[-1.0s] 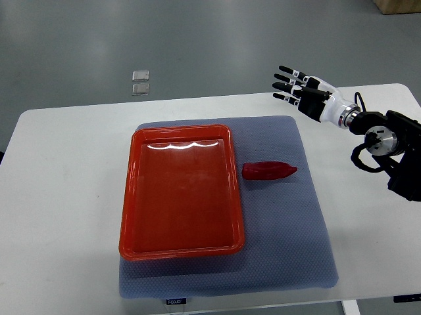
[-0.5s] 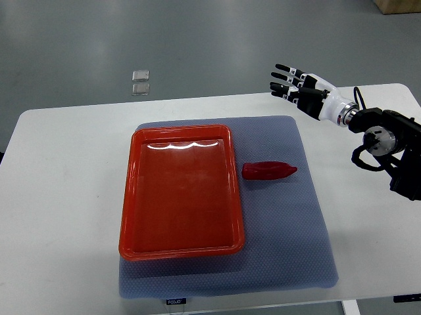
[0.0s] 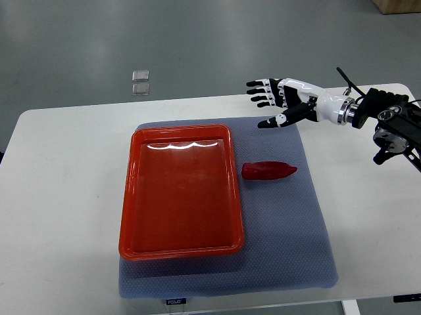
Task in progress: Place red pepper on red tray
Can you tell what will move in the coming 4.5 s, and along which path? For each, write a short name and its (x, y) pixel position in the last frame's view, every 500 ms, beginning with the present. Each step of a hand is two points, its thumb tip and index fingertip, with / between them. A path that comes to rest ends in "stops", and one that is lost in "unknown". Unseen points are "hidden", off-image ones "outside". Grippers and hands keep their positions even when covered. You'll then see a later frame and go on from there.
red pepper: (268, 171) (268, 171) (268, 169) (267, 165) (256, 157) (223, 150) (184, 177) stops
white and black robot hand: (259, 125)/(257, 106) (275, 174)/(249, 140) (271, 177)/(251, 152) (269, 169)/(255, 159) (259, 160)/(244, 150) (229, 152)/(213, 142) (191, 179)/(171, 167) (198, 172)/(173, 145) (213, 106)/(222, 93) (262, 98)/(243, 101)

